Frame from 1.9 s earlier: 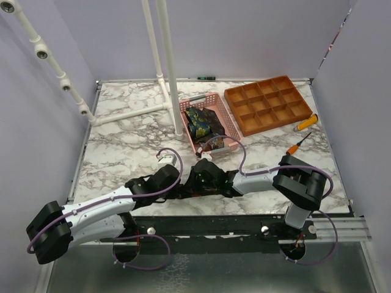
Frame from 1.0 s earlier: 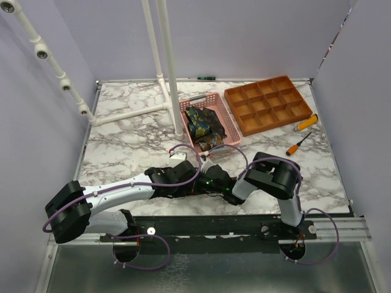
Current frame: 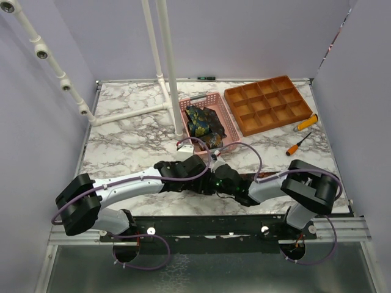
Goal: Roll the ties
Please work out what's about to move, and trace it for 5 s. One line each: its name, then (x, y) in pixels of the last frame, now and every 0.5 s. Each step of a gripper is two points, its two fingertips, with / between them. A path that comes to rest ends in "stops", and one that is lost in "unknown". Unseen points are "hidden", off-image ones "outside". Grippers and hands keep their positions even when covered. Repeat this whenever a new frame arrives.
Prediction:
dark tie with orange flowers: (246, 181) (253, 181) (257, 180) (259, 180) (258, 180) (253, 179) (250, 179) (251, 179) stops
robot's left gripper: (184, 180)/(185, 180) (187, 178)/(188, 178) (192, 178)/(192, 178) (194, 176)/(207, 183) (189, 174)/(210, 180) (170, 176)/(188, 173) (175, 178)/(191, 175) (180, 180)/(196, 179) (175, 175)/(189, 172) (162, 179)/(174, 172) (161, 181)/(174, 174)
robot's right gripper: (187, 187)/(191, 188) (211, 189)/(216, 189) (226, 191)/(231, 192) (231, 193)/(236, 194) (228, 194)/(235, 195) (196, 177)/(205, 177) (202, 179)/(208, 179) (206, 181)/(213, 182) (205, 184)/(209, 183) (193, 191)/(196, 190) (195, 180)/(198, 180)

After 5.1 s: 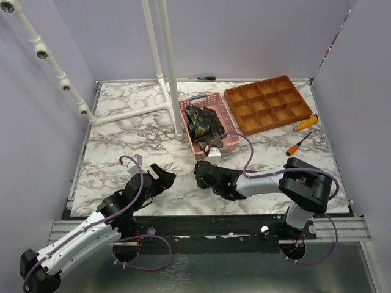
dark tie with orange flowers: (254, 177) (254, 175) (253, 172) (253, 171) (253, 172) (253, 172) (253, 171) (253, 171) (251, 173) (247, 178) (245, 180)
robot's left gripper: (161, 181)/(174, 175) (162, 181)/(175, 175) (163, 181)/(176, 175) (164, 181)/(177, 175) (166, 179)/(181, 174) (168, 178)/(183, 173) (169, 178)/(184, 173) (169, 179)/(184, 174) (171, 179)/(186, 175) (182, 179)/(196, 176) (193, 179)/(204, 177)
robot's right gripper: (197, 177)/(200, 176) (201, 178)/(205, 177) (201, 166)/(204, 165) (206, 172)/(212, 170) (213, 158)/(221, 159) (207, 158)/(216, 159) (206, 153)/(215, 154) (207, 155)/(212, 156) (206, 162)/(210, 164) (204, 174)/(208, 175) (206, 177)/(209, 178)

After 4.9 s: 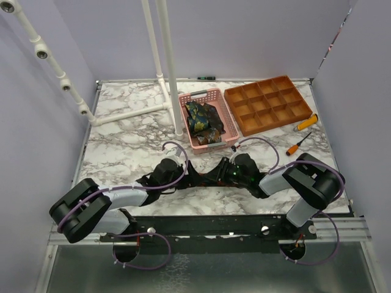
dark tie with orange flowers: (245, 179) (243, 180) (242, 180) (241, 181) (238, 181) (239, 181) (246, 181) (249, 181) (243, 180) (235, 180) (235, 180)
robot's left gripper: (192, 180)/(204, 178) (197, 178)/(203, 177) (197, 181)/(204, 179) (200, 182)/(200, 182) (186, 177)/(186, 177) (178, 178)/(178, 178) (186, 179)/(187, 179) (195, 180)/(201, 183) (191, 174)/(211, 181) (167, 171)/(187, 169) (173, 174)/(189, 171)
robot's right gripper: (206, 176)/(209, 177) (207, 178)/(209, 178) (207, 178)/(210, 179) (208, 178)/(211, 179) (221, 178)/(229, 179) (228, 183)/(236, 185) (235, 186)/(242, 188) (239, 189)/(247, 193) (238, 189)/(246, 193) (210, 178)/(217, 179) (197, 176)/(201, 177)

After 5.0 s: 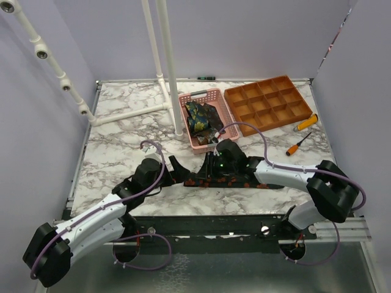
robot's left gripper: (173, 174)/(189, 171) (176, 179)/(192, 176) (184, 180)/(199, 178) (189, 180)/(202, 178) (180, 175)/(189, 174) (188, 197)/(188, 197) (191, 197)/(191, 197) (191, 199)/(191, 199) (196, 196)/(196, 196) (197, 188)/(197, 188) (198, 188)/(198, 188)
robot's right gripper: (197, 176)/(200, 177) (203, 182)/(207, 183) (205, 181)/(209, 182) (207, 180)/(211, 180) (207, 166)/(212, 166) (202, 160)/(203, 160) (205, 159)/(205, 159) (203, 165)/(203, 165) (197, 168)/(197, 168) (194, 170)/(194, 170) (194, 176)/(194, 176)

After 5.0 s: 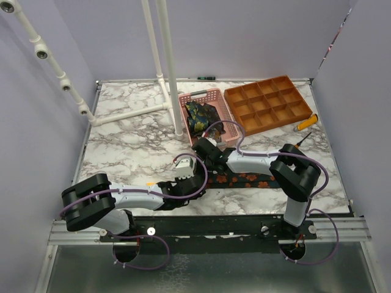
orange compartment tray: (268, 105) (268, 105) (268, 105) (268, 105) (268, 105) (268, 105) (268, 105) (268, 105) (268, 105) (269, 107) (277, 118)
yellow utility knife: (306, 123) (306, 123) (306, 123) (306, 123) (306, 123) (306, 123) (306, 123) (306, 123) (306, 123) (307, 124) (314, 136)
robot's left gripper: (198, 188)/(198, 188) (199, 188)/(199, 188) (194, 196)/(194, 196) (186, 187)/(187, 187) (176, 180)/(192, 177) (185, 185)/(199, 184) (191, 184)/(204, 184) (178, 174)/(191, 171) (170, 179)/(182, 173) (169, 182)/(182, 176) (171, 181)/(184, 176)
robot's right gripper: (194, 176)/(194, 176) (192, 178)/(192, 178) (200, 173)/(200, 173) (205, 163)/(207, 163) (206, 186)/(209, 186) (209, 188)/(212, 188) (209, 185)/(214, 185) (236, 151)/(245, 153) (252, 117)/(261, 121) (258, 122)/(264, 124) (264, 136)/(266, 137)

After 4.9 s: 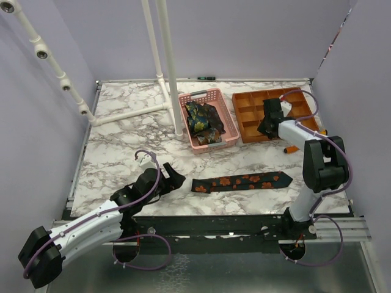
pink basket of ties: (208, 120) (208, 120) (208, 120) (207, 120) (206, 120) (206, 119) (211, 109) (221, 91) (223, 85) (220, 88) (218, 92)
orange compartment tray: (275, 115) (282, 128) (279, 135) (275, 142) (272, 146) stops
orange-handled screwdriver: (299, 147) (300, 165) (304, 174) (307, 183) (311, 188) stops
yellow utility knife: (314, 136) hidden hidden hidden (320, 179) stops
robot's left gripper: (170, 182)/(184, 177) (172, 181)/(186, 176) (176, 186)/(190, 183) (177, 177)/(191, 174) (169, 177)/(184, 173) (167, 177)/(182, 173) stops
robot's right gripper: (263, 132)/(265, 133) (264, 145)/(265, 146) (254, 153)/(254, 154) (253, 156)/(263, 162) (231, 121)/(243, 124) (225, 120)/(232, 120) (232, 111)/(232, 111) (245, 103)/(245, 103) (230, 103)/(230, 104) (221, 97)/(229, 111) (240, 123)/(256, 130)

